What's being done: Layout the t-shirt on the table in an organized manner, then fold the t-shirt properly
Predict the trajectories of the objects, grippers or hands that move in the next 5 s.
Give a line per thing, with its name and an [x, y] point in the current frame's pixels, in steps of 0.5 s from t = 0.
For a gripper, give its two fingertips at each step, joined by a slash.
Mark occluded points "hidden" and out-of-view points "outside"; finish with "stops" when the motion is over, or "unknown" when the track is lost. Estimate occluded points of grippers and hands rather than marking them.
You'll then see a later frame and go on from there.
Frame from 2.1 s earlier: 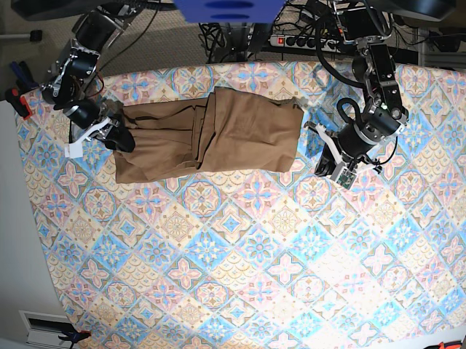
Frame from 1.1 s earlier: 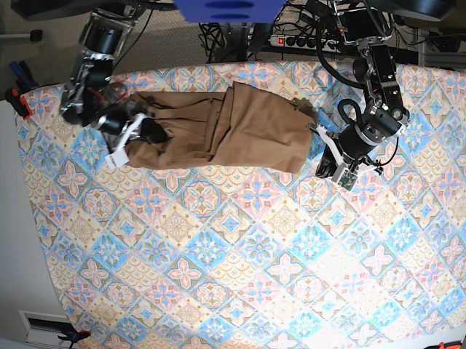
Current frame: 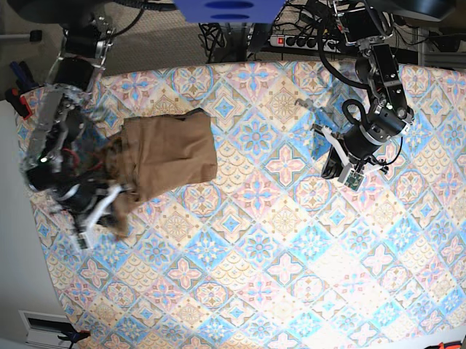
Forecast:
brown t-shirt: [156, 159] [166, 155] [175, 151] [195, 137] stops
robot's left gripper: [326, 181]/[326, 181] [328, 181]/[327, 181] [326, 181]/[326, 181] [318, 179]/[318, 179] [277, 170]/[277, 169] [283, 177]/[282, 176] [293, 177]/[293, 177] [236, 163]/[236, 163] [190, 171]/[186, 166] [189, 152]/[186, 145] [180, 149]/[177, 139]
robot's right gripper: [110, 207]/[107, 207] [160, 162]/[158, 162] [185, 152]/[183, 152] [199, 142]/[197, 142] [226, 122]/[212, 125] [232, 140]/[217, 144] [216, 188]/[208, 189] [135, 177]/[135, 177] [135, 164]/[135, 164] stops

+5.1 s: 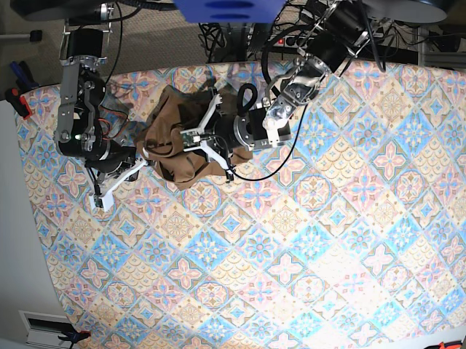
brown t-shirt: [197, 136] [196, 136] [195, 136] [195, 136] [195, 136] [195, 136] [195, 136] [196, 136] [197, 135] [177, 142] [161, 147]
robot's left gripper: [179, 149]/[177, 139] [180, 151]/[180, 151] [202, 172]/[202, 172] [173, 143]/[172, 142] [163, 143]/[162, 142] [175, 152]/[175, 152] [195, 177]/[195, 176] [227, 176]/[222, 168] [238, 145]/[233, 138] [216, 157]/[211, 152] [197, 167]/[191, 162]
robot's right gripper: [136, 163]/[136, 163] [136, 163]/[136, 163] [136, 164]/[136, 164] [137, 159]/[137, 159] [136, 159]/[136, 159] [137, 159]/[137, 159] [137, 159]/[137, 159] [140, 161]/[140, 161] [162, 156]/[148, 155] [116, 171]/[103, 165] [100, 136]/[89, 129]

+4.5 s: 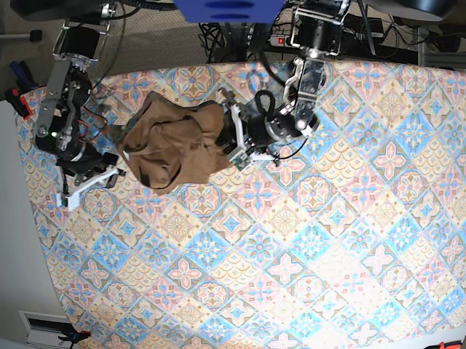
brown t-shirt: [177, 142] [161, 147] [142, 148] [136, 146] [135, 146] [135, 145] [135, 145] [135, 145] [135, 146] [139, 145] [146, 142]
robot's left gripper: [216, 157]/[211, 152] [197, 167]/[191, 162] [177, 160]/[172, 154] [171, 157]/[166, 151] [171, 157]/[166, 151] [171, 156]/[166, 150] [171, 156]/[166, 150] [171, 156]/[166, 150] [171, 156]/[166, 150] [174, 158]/[170, 152] [196, 189]/[190, 182]
robot's right gripper: [116, 171]/[103, 165] [100, 136]/[89, 129] [123, 136]/[111, 131] [146, 153]/[132, 149] [145, 172]/[131, 169] [103, 168]/[91, 161] [74, 163]/[63, 155] [82, 150]/[70, 144] [136, 146]/[122, 144] [163, 136]/[149, 136] [167, 152]/[151, 153]

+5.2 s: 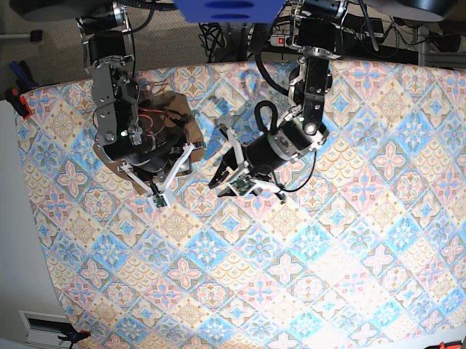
robot's left gripper: [212, 198]/[205, 191] [231, 185]/[231, 185] [280, 166]/[280, 166] [297, 128]/[297, 128] [297, 103]/[297, 103] [297, 98]/[297, 98] [296, 84]/[296, 84] [296, 67]/[296, 67] [292, 32]/[292, 32] [304, 21]/[304, 21] [305, 28]/[305, 28]
robot's right gripper: [182, 158]/[167, 160] [137, 174]/[137, 174] [97, 144]/[97, 144] [71, 97]/[70, 97] [66, 82]/[66, 82] [65, 84]/[65, 84] [65, 83]/[65, 83] [79, 69]/[79, 69] [72, 58]/[72, 58] [82, 41]/[82, 41] [87, 32]/[87, 32]

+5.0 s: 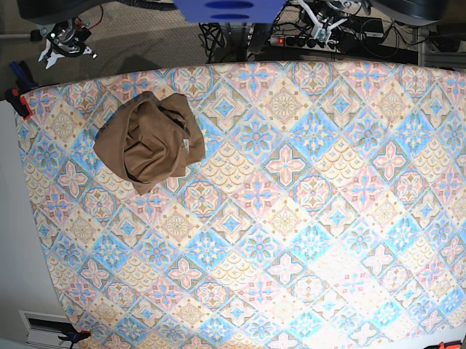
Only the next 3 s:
robot's left gripper: [305, 28]/[305, 28] [305, 27]/[305, 27] [310, 24]/[310, 24] [298, 12]/[298, 12] [294, 8]/[294, 8] [302, 15]/[302, 15] [307, 15]/[307, 15]
robot's right gripper: [86, 33]/[86, 33] [92, 24]/[92, 24] [82, 11]/[82, 10] [105, 2]/[105, 2] outside [120, 4]/[120, 4] [123, 7]/[123, 7]

